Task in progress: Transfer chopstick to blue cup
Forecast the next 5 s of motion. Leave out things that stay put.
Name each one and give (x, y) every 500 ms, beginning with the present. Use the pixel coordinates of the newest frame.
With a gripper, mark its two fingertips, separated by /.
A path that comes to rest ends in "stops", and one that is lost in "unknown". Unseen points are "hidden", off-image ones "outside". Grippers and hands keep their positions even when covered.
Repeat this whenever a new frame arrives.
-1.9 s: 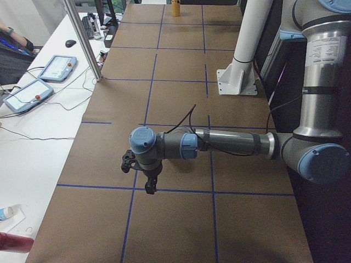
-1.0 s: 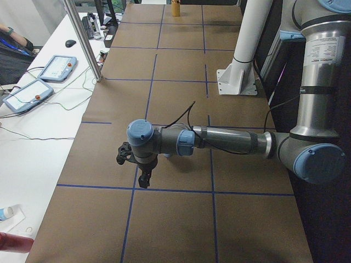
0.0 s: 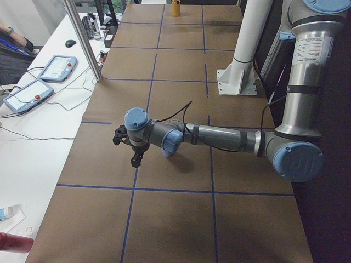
blue cup: (168, 148) (168, 148) (168, 148) (167, 148) (167, 139) (167, 118) (166, 97) (168, 86) (170, 80) (172, 76) (172, 76)
robot's left gripper: (139, 165)/(146, 148) (157, 158)/(160, 142) (166, 159)/(169, 144) (168, 158)/(170, 147) (168, 151)/(168, 151) (160, 134)/(160, 134) (162, 103)/(162, 103) (170, 82)/(170, 82) (172, 78)/(172, 78) (174, 79)/(173, 77) (172, 78)/(172, 70)

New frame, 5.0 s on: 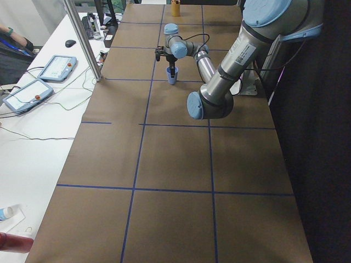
pink chopstick: hidden hidden hidden hidden hidden hidden hidden hidden hidden (174, 4) (171, 15)
robot's left gripper: (173, 78)/(172, 71) (160, 94)/(164, 83) (148, 111)/(155, 100) (148, 112)/(155, 100) (149, 111)/(156, 99) (149, 112)/(156, 99) (150, 112)/(156, 99) (150, 112)/(156, 100) (150, 113)/(155, 101) (145, 127)/(151, 114) (140, 161)/(146, 145)
robot's right gripper: (178, 6)/(177, 2) (176, 5)/(176, 1) outside outside outside outside outside outside outside outside (157, 9)/(157, 8)

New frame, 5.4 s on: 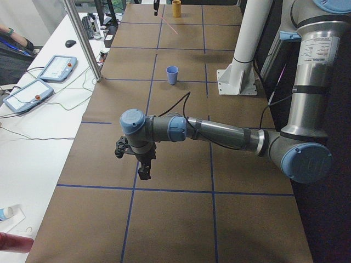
pink chopstick: (168, 24) (166, 36) (165, 48) (163, 60) (166, 65) (168, 67) stops
robot's left gripper: (149, 178)/(154, 160) (156, 185)/(160, 166) stops
robot's right gripper: (156, 18)/(156, 18) (158, 32)/(158, 31) (152, 43)/(152, 43) (151, 53)/(152, 52) (156, 59)/(156, 59) (158, 61)/(158, 61) (157, 62)/(159, 60) (155, 60)/(159, 54) (150, 47)/(152, 42) (151, 32)/(152, 27) (165, 17)/(163, 13)

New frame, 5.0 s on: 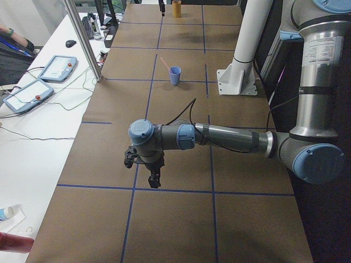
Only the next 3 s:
robot's right gripper: (164, 18)/(162, 14) (176, 11)/(174, 7) (180, 9)/(179, 5) (182, 7)/(181, 2) stops

